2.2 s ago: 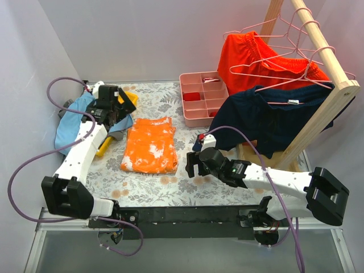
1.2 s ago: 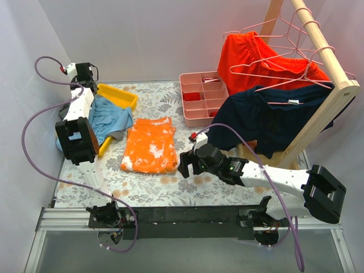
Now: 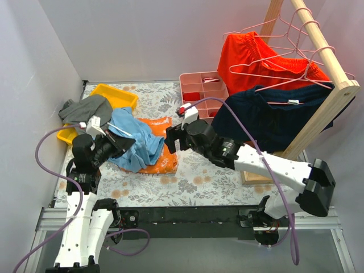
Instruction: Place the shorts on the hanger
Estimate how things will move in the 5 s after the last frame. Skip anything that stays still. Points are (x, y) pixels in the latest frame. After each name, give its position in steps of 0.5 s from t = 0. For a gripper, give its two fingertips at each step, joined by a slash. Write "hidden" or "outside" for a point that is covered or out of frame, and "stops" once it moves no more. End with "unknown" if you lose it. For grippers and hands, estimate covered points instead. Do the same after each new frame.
light blue shorts: (135, 142) (131, 140) (130, 139) (125, 134) (129, 121) (153, 120) (159, 141) (160, 146) stops
robot's left gripper: (134, 140)/(134, 139) (121, 138)/(122, 137) (119, 132)/(120, 132) (119, 124)/(120, 123) (107, 77)/(108, 76) (123, 95)/(124, 95) (130, 138)/(140, 132) (147, 91)/(161, 88) (210, 65)/(217, 73) (228, 69)/(233, 77) (239, 64)/(242, 73)
robot's right gripper: (165, 140)/(182, 132) (158, 149)/(169, 141) (148, 139)/(159, 133) (150, 135)/(150, 135) (164, 83)/(164, 83) (178, 84)/(178, 84) (183, 118)/(185, 117) (180, 145)/(193, 137) (188, 162)/(199, 153) (195, 166)/(206, 155) (196, 167)/(207, 157)

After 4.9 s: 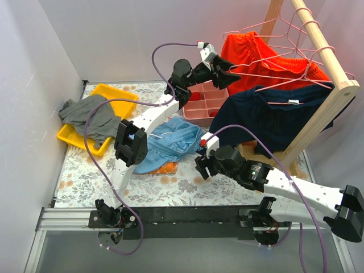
pink wire hanger: (291, 61) (291, 62) (291, 59) (291, 53) (290, 53) (280, 51) (263, 44) (244, 47) (195, 52) (161, 90) (150, 116)
robot's left gripper: (236, 67)/(240, 76) (242, 72)/(244, 79) (244, 72)/(245, 78) (245, 73)/(245, 73) (243, 73)/(243, 74) (238, 67)/(238, 67) (225, 60)/(225, 61) (211, 56)/(212, 57) (168, 62)/(169, 63) (129, 109)/(130, 109) (120, 136)/(121, 136)
robot's right gripper: (196, 167)/(207, 157) (196, 167)/(207, 157) (196, 166)/(207, 156) (197, 166)/(208, 156) (198, 167)/(209, 158) (199, 167)/(210, 158) (198, 165)/(209, 156) (197, 163)/(209, 154) (193, 157)/(206, 146) (178, 143)/(191, 132) (141, 93)/(157, 82)

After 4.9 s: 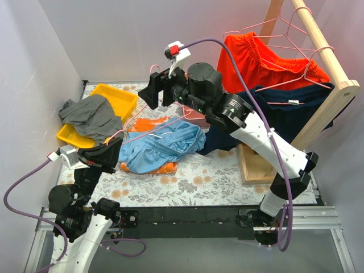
pink wire hanger: (150, 116) (149, 116) (150, 118) (152, 119) (151, 122) (147, 135) (145, 138) (144, 140) (137, 140) (136, 139) (140, 144)
robot's left gripper: (120, 137)/(121, 137) (121, 138)/(122, 139) (123, 139)/(123, 139) (126, 139)/(127, 140) (123, 136)/(136, 140) (131, 141)/(143, 143) (136, 146)/(146, 148) (139, 151)/(146, 152) (143, 152)/(144, 152) (138, 149)/(139, 150) (139, 153)/(140, 153)
robot's right gripper: (140, 92)/(156, 83) (146, 83)/(160, 80) (143, 92)/(156, 90) (139, 86)/(151, 84) (144, 86)/(144, 86) (130, 103)/(130, 103) (127, 109)/(127, 109) (126, 109)/(126, 109) (126, 109)/(126, 108) (141, 121)/(155, 108) (179, 124)/(193, 119)

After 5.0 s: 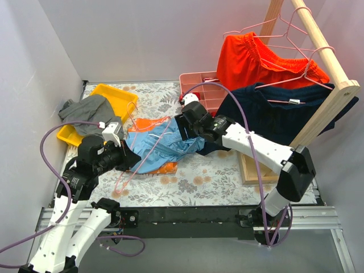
light blue shorts: (160, 146) (160, 146) (161, 141) (161, 135) (152, 127) (140, 107) (146, 114) (135, 110) (133, 110) (132, 110) (134, 107)
pink wire hanger: (140, 144) (149, 151) (148, 146) (140, 133) (129, 121) (121, 109) (117, 105) (112, 104) (111, 104) (111, 102) (119, 98)
robot's left gripper: (140, 157)/(141, 157) (148, 163)/(148, 164) (150, 163)/(151, 163) (145, 145)/(146, 145) (140, 132)/(141, 132) (123, 125)/(124, 125) (130, 122)/(130, 122) (127, 121)/(127, 121) (126, 121)/(127, 121) (126, 115)/(127, 115) (132, 107)/(133, 107)
robot's right gripper: (183, 132)/(196, 127) (189, 137)/(202, 133) (191, 133)/(191, 133) (156, 94)/(156, 94) (139, 103)/(139, 103) (155, 89)/(155, 89) (139, 117)/(143, 111) (149, 140)/(160, 134) (126, 130)/(138, 126) (137, 138)/(137, 138) (141, 150)/(141, 150)

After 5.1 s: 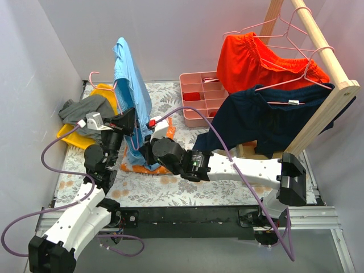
light blue shorts: (135, 106) (137, 117) (142, 138) (143, 143) (143, 143) (143, 140) (142, 128) (145, 130) (145, 134) (145, 132) (155, 121)
pink wire hanger: (121, 97) (121, 108) (133, 136) (136, 145) (135, 146) (133, 135) (129, 109) (139, 112) (143, 116) (145, 116) (148, 107)
robot's left gripper: (132, 107)/(133, 107) (132, 117)/(133, 117) (145, 148)/(146, 148) (143, 150)/(145, 148) (134, 140)/(140, 136) (136, 137)/(136, 136) (134, 126)/(135, 125) (130, 99)/(131, 99) (138, 117)/(139, 117) (139, 114)/(140, 114) (139, 118)/(140, 118)
robot's right gripper: (140, 149)/(140, 149) (140, 141)/(140, 141) (150, 161)/(150, 161) (153, 163)/(153, 163) (155, 163)/(155, 163) (156, 162)/(156, 162) (138, 141)/(138, 141) (143, 119)/(144, 119) (153, 137)/(163, 129) (153, 109)/(164, 102) (175, 81)/(175, 81)

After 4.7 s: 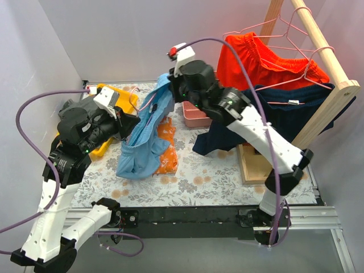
light blue shorts: (146, 130) (158, 120) (154, 132) (155, 141) (156, 142) (157, 144) (159, 145) (160, 146) (160, 146) (162, 139) (162, 133)
pink wire hanger: (146, 115) (148, 105) (149, 108) (151, 117) (153, 118) (154, 120) (157, 121) (161, 120) (161, 119) (164, 108) (166, 97)
robot's left gripper: (139, 118)/(140, 118) (136, 111)/(137, 112) (140, 100)/(141, 101) (144, 113)/(145, 114) (144, 116)/(145, 116) (146, 119)/(146, 119) (151, 119)/(152, 120) (155, 117)/(156, 117) (155, 116)/(156, 116) (158, 102)/(159, 103) (163, 94)/(164, 94)
robot's right gripper: (171, 86)/(171, 86) (185, 70)/(185, 70) (161, 99)/(161, 99) (178, 98)/(189, 92) (166, 123)/(174, 117) (178, 100)/(181, 99) (160, 99)/(167, 93) (143, 95)/(153, 91) (146, 94)/(156, 91) (153, 129)/(164, 124) (139, 135)/(153, 130)

